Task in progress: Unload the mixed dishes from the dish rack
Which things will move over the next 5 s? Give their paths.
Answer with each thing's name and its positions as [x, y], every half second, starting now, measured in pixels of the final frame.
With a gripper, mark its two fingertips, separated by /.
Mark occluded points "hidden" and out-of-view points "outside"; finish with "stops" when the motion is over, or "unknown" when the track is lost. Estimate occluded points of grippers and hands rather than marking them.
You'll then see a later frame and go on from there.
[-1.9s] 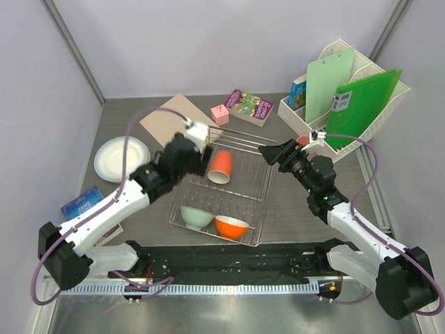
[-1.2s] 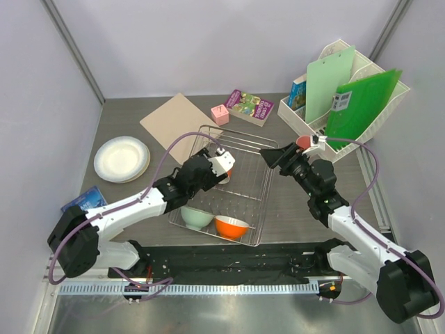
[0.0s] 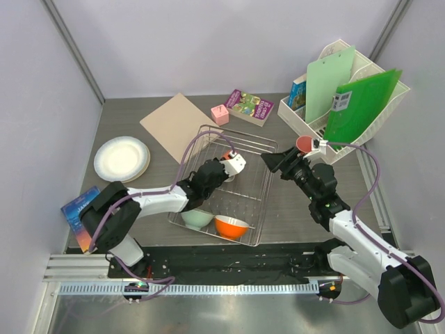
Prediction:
orange mug: [226, 166] [232, 162] [251, 136] [248, 152] [246, 160] [259, 157] [289, 160] [303, 179] [300, 174] stops
robot's left gripper: [218, 164]/[218, 165] [219, 157]/[220, 157] [242, 131]/[242, 131] [238, 149]/[238, 149] [238, 153]/[239, 153] [236, 150]/[245, 151] [190, 128]/[220, 126] [188, 143]/[217, 142] [186, 151]/[214, 150] [186, 151]/[214, 150] [188, 155]/[215, 157]
robot's right gripper: [263, 154]/[274, 159] [263, 154]/[275, 158] [274, 134]/[289, 140] [269, 135]/[289, 140] [255, 155]/[269, 156] [264, 155]/[265, 155] [319, 163]/[320, 163] [317, 186]/[318, 186] [312, 177]/[313, 177] [303, 169]/[317, 177] [282, 143]/[297, 147]

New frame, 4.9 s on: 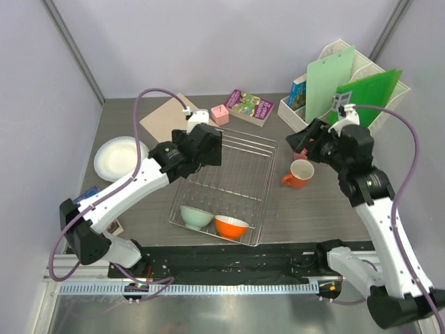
orange bowl with white inside: [232, 227] [232, 227] [232, 227] [233, 228] [235, 228] [236, 224] [235, 205] [247, 181] [265, 178] [250, 191] [248, 194]
robot's left gripper: [187, 153]/[215, 155] [179, 163]/[206, 167] [174, 169]/[201, 173] [175, 173]/[202, 177] [178, 175]/[205, 179] [179, 176]/[205, 180] [180, 175]/[206, 178] [171, 169]/[198, 168] [195, 159]/[221, 159] [212, 159]/[235, 164] [220, 177]/[236, 184]
robot's right gripper: [288, 138]/[303, 144] [245, 200]/[255, 193] [236, 229]/[244, 218] [229, 230]/[233, 225] [227, 228]/[229, 225] [229, 224]/[230, 223] [225, 208]/[226, 207] [236, 189]/[237, 188] [249, 186]/[251, 184] [238, 207]/[239, 206] [237, 214]/[238, 212]

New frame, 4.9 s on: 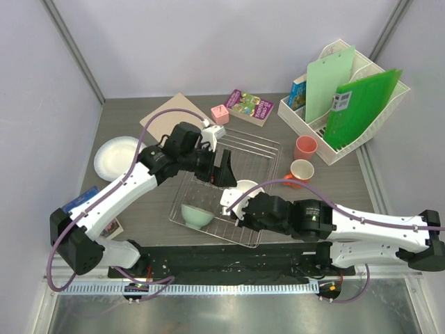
orange bowl with white inside: [248, 194] [244, 194] [243, 195] [225, 171] [184, 114] [180, 113] [173, 118] stops
robot's left gripper: [220, 177]/[236, 184] [225, 195]/[236, 201] [234, 197]/[234, 197] [223, 181]/[224, 181] [174, 120]/[174, 120] [171, 119]/[172, 119] [161, 130]/[169, 123] [149, 118]/[161, 104] [164, 172]/[179, 162] [153, 174]/[168, 164] [150, 181]/[166, 171]
robot's right gripper: [237, 214]/[238, 212] [235, 215]/[236, 213] [231, 217]/[231, 215] [225, 221]/[239, 194] [232, 198]/[252, 176] [233, 200]/[253, 180] [231, 200]/[253, 181] [230, 196]/[253, 179] [218, 197]/[233, 185] [205, 227]/[211, 210] [195, 221]/[201, 204]

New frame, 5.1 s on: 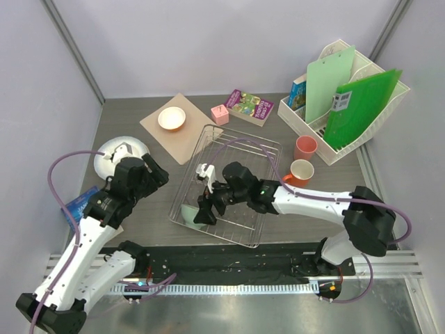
pale green bowl: [197, 216] [198, 215] [202, 209] [204, 197] [203, 184] [221, 196] [227, 202] [221, 200] [222, 198] [206, 180] [177, 112]
wire dish rack: [227, 186] [228, 186] [237, 186] stops
robot's left gripper: [150, 183]/[166, 173] [153, 186]/[168, 176] [155, 188]/[171, 178] [157, 189]/[172, 179] [156, 188]/[171, 178] [159, 169]/[181, 159] [185, 178]/[206, 178] [200, 193]/[218, 198] [209, 197]/[210, 197] [192, 175]/[192, 175] [164, 118]/[164, 118]
robot's right gripper: [194, 221]/[200, 205] [196, 219]/[197, 216] [201, 215]/[201, 214] [203, 197]/[203, 196] [200, 191]/[200, 190] [219, 211]/[220, 209] [223, 221]/[223, 219] [217, 219]/[217, 218] [218, 218]/[218, 217] [205, 202]/[223, 177] [226, 180]/[248, 166]

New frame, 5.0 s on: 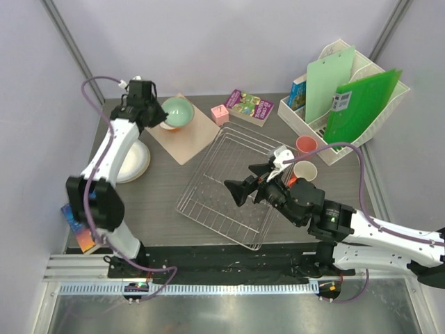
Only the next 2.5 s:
robot's left gripper: [164, 118]/[164, 118] [161, 112]/[161, 112] [166, 118]/[166, 118] [159, 124]/[164, 118] [147, 114]/[160, 97] [166, 159]/[190, 150]
robot's right gripper: [226, 180]/[249, 166] [241, 179]/[263, 167] [240, 177]/[263, 166] [239, 177]/[262, 167] [239, 178]/[262, 168] [243, 179]/[267, 171]

